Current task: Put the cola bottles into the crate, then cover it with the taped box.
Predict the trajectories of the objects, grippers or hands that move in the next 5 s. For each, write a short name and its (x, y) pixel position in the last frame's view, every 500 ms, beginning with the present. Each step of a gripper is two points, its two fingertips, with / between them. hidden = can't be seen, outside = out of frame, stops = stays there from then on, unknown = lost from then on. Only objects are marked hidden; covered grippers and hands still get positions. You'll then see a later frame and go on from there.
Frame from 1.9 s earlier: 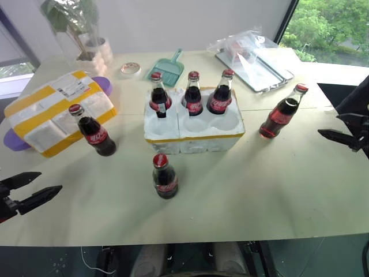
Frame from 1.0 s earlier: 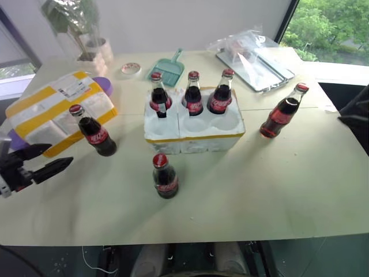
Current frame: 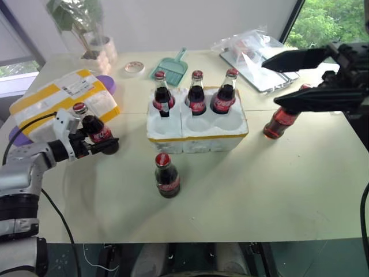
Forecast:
glass cola bottle: (97, 130) (100, 106) (125, 89) (162, 108) (162, 116) stops
glass cola bottle: (165, 178) (168, 176) (170, 175) (170, 175) (166, 176) (165, 176) (165, 177) (170, 171) (198, 101) (198, 105) (198, 113)
left gripper: (101, 128)/(119, 139) (110, 110)/(124, 122) (135, 95)/(146, 109) (165, 103)/(175, 126) (139, 95)/(143, 120) (131, 145)/(129, 176) (126, 154)/(123, 186) (125, 148)/(124, 179) (131, 138)/(130, 167) (133, 126)/(135, 155) (137, 123)/(138, 151)
right gripper: (261, 65)/(273, 100) (258, 84)/(263, 114) (257, 96)/(257, 125) (258, 100)/(253, 128) (238, 113)/(234, 145) (197, 146)/(196, 178) (169, 162)/(170, 195) (164, 161)/(160, 186) (186, 99)/(179, 117) (192, 102)/(183, 119) (193, 106)/(185, 123)

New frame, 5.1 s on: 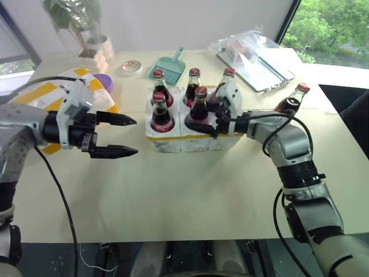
glass cola bottle: (284, 113) (284, 113) (284, 113) (287, 102) (295, 76) (247, 91) (233, 110) (229, 114) (235, 115) stops
white foam box with yellow tape: (61, 110) (61, 110) (61, 110) (61, 110) (61, 110) (61, 110) (61, 110) (61, 110) (68, 107) (70, 106) (70, 98)
left gripper: (137, 123)/(138, 151) (142, 121)/(143, 149) (146, 118)/(148, 146) (146, 117)/(148, 144) (144, 116)/(147, 143) (143, 115)/(146, 143) (137, 117)/(141, 145) (66, 140)/(81, 150) (22, 131)/(35, 142) (28, 125)/(37, 137) (24, 115)/(32, 125)
right gripper: (193, 106)/(185, 123) (237, 110)/(223, 121) (282, 114)/(260, 120) (299, 99)/(277, 101) (301, 65)/(284, 69) (249, 80)/(232, 90) (232, 97)/(215, 114) (280, 76)/(266, 93) (284, 77)/(274, 98) (287, 78)/(285, 110) (285, 87)/(285, 119)

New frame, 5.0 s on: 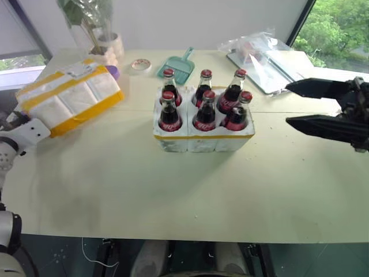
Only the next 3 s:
white foam box with yellow tape: (70, 98) (129, 26) (188, 49) (202, 57) (203, 68) (205, 83) (200, 94)
left gripper: (24, 115)/(32, 125) (62, 38)/(69, 54) (111, 49)/(114, 66) (125, 59)/(126, 76) (128, 65)/(129, 82) (114, 83)/(120, 102) (80, 105)/(95, 128)
right gripper: (285, 87)/(285, 119) (281, 96)/(277, 126) (281, 95)/(275, 122) (281, 96)/(273, 120) (280, 95)/(271, 118) (280, 98)/(271, 122) (280, 103)/(271, 128)

